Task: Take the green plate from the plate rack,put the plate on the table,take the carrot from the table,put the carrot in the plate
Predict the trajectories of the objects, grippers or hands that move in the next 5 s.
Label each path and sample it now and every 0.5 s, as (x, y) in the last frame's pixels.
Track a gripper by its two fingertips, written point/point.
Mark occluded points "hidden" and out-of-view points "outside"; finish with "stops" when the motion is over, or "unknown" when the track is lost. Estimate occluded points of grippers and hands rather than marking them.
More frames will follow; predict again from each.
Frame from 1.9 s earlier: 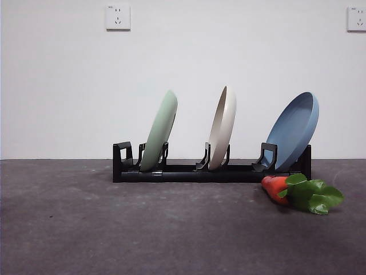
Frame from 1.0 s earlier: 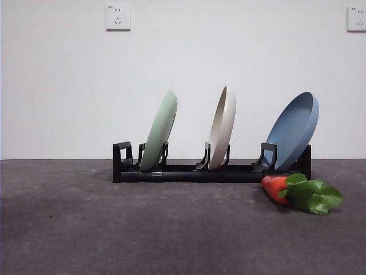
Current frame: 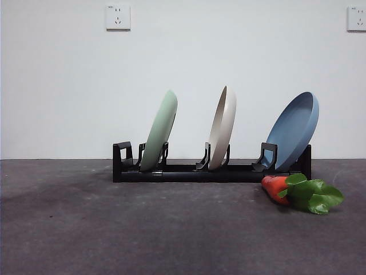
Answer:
green plate: (160, 131) (160, 131) (160, 131) (159, 126) (153, 94) (147, 61) (155, 78) (166, 166) (166, 203) (170, 210) (170, 210)
left gripper: outside (135, 52)/(168, 31) (156, 110)/(183, 102) (168, 109)/(171, 108) (162, 69)/(165, 67) (158, 34)/(161, 32) (168, 66)/(170, 62) (174, 176)/(175, 170) (177, 233)/(179, 220) (189, 105)/(207, 93) outside
right gripper: outside outside outside outside outside outside outside outside outside (312, 68)/(365, 74) (279, 134)/(334, 138)

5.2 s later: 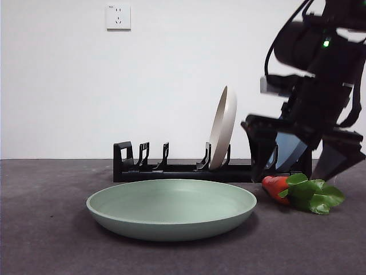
carrot with green leaves: (302, 194) (302, 194) (296, 185) (216, 141) (189, 197) (187, 203) stops
right gripper: (254, 182)/(312, 184) (267, 198)/(312, 192) (275, 191)/(310, 181) (191, 146)/(231, 138) (162, 209)/(205, 194) (192, 134)/(257, 145) outside outside outside outside outside

